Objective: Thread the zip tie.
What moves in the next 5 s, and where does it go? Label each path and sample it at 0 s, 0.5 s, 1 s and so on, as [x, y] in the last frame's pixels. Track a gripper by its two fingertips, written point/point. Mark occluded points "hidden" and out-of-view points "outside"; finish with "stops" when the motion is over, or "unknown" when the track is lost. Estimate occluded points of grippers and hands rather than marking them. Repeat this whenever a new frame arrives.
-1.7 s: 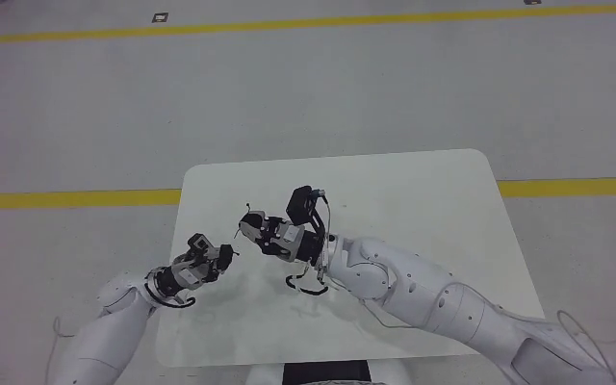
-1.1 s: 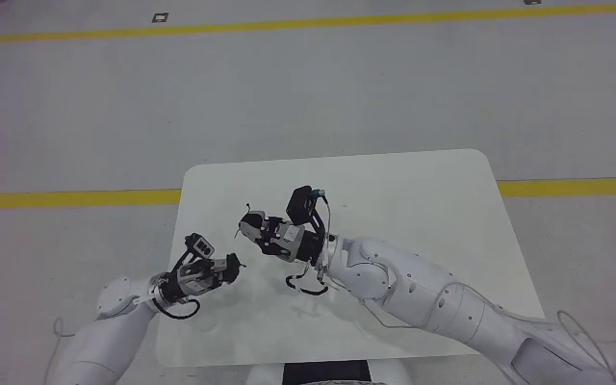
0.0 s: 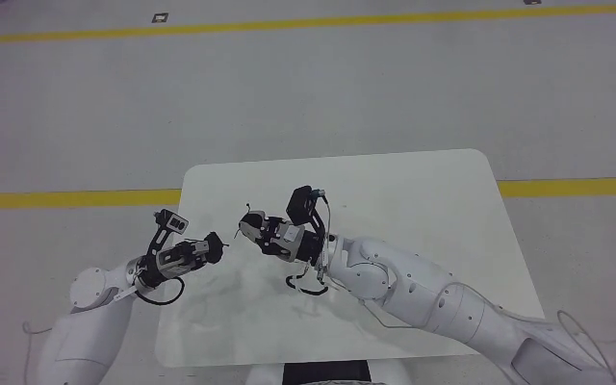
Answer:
black zip tie: [243, 221] [241, 231] [239, 240] [237, 246] stops
robot's right gripper: [236, 225]/[236, 224] [234, 239]/[235, 238] [233, 244]/[233, 243] [232, 250]/[232, 249] stops

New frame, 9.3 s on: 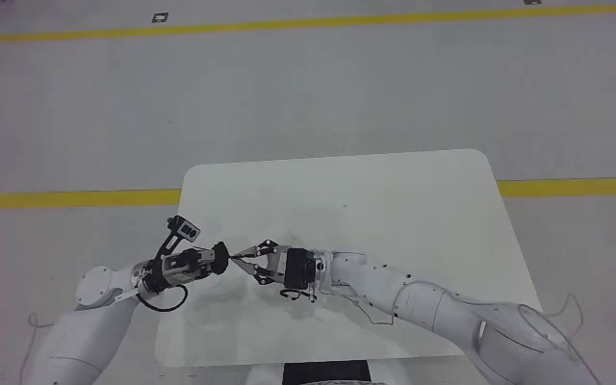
black zip tie: [234, 257] [234, 256] [233, 258] [233, 259] [237, 255] [238, 255] [239, 255] [240, 255] [240, 251] [238, 244] [232, 236]
black zip tie: [215, 251] [215, 252] [216, 252] [216, 252] [216, 252] [216, 252] [218, 253] [219, 254] [217, 249] [214, 244] [210, 239]
robot's left gripper: [226, 252]/[226, 252] [227, 253]/[227, 253] [227, 253]/[227, 253] [227, 252]/[227, 252] [227, 253]/[227, 252] [227, 253]/[227, 253] [232, 253]/[232, 252] [230, 253]/[230, 253] [229, 251]/[229, 251] [226, 243]/[226, 243] [221, 239]/[220, 238]
robot's right gripper: [228, 259]/[228, 258] [227, 260]/[227, 259] [228, 259]/[228, 258] [226, 263]/[227, 261] [231, 256]/[231, 255] [233, 256]/[233, 254] [233, 257]/[233, 256] [234, 257]/[235, 256] [233, 272]/[239, 239] [248, 293]/[262, 225] [242, 295]/[260, 229]

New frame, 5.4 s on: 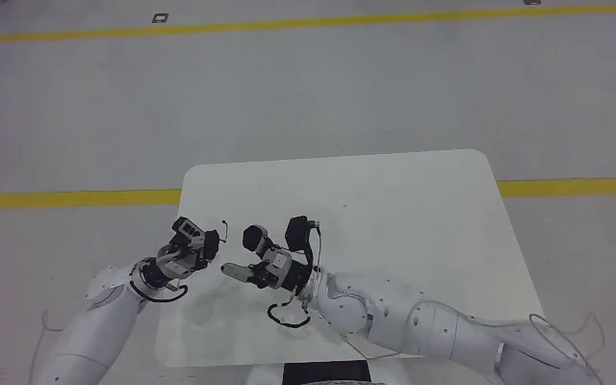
black zip tie: [226, 231] [225, 230] [213, 215] [212, 214] [214, 210] [210, 206] stops
black zip tie: [207, 237] [206, 236] [196, 226] [197, 226] [199, 222] stops
robot's left gripper: [217, 237]/[216, 236] [215, 236]/[215, 235] [205, 225]/[204, 224] [206, 224]/[205, 224] [209, 221]/[208, 221] stops
robot's right gripper: [220, 272]/[244, 232] [220, 271]/[244, 232] [232, 279]/[258, 220] [222, 274]/[258, 209] [225, 270]/[264, 207] [223, 252]/[262, 199] [223, 253]/[261, 199] [223, 253]/[261, 199] [223, 253]/[261, 199] [211, 254]/[248, 199] [213, 233]/[235, 203]

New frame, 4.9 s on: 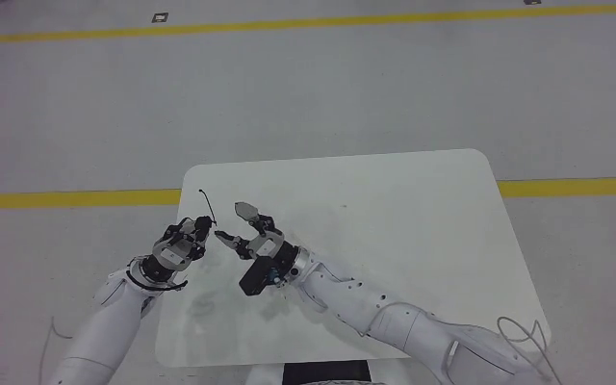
black zip tie: [210, 206] [214, 200] [214, 200] [214, 200] [213, 199] [213, 200] [213, 200] [214, 200] [223, 204] [231, 210] [230, 214]
robot's right gripper: [212, 238]/[239, 201] [216, 225]/[231, 206] [215, 224]/[225, 211] [212, 224]/[220, 214] [214, 221]/[219, 214] [215, 221]/[222, 212] [216, 220]/[220, 214] [217, 218]/[218, 216] stops

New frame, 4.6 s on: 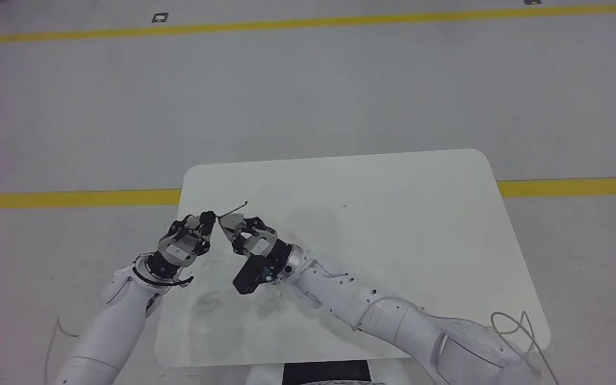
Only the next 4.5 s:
black zip tie: [232, 212] [230, 214] [228, 217] [226, 219] [230, 220] [227, 222] [221, 225] [216, 228] stops
robot's right gripper: [216, 219]/[216, 218] [215, 220]/[215, 219] [221, 218]/[222, 217] [226, 219]/[226, 219] [228, 219]/[228, 219] [238, 216]/[249, 196] [258, 213]/[293, 170] [266, 202]/[305, 161] [291, 188]/[336, 147] [297, 187]/[340, 145]

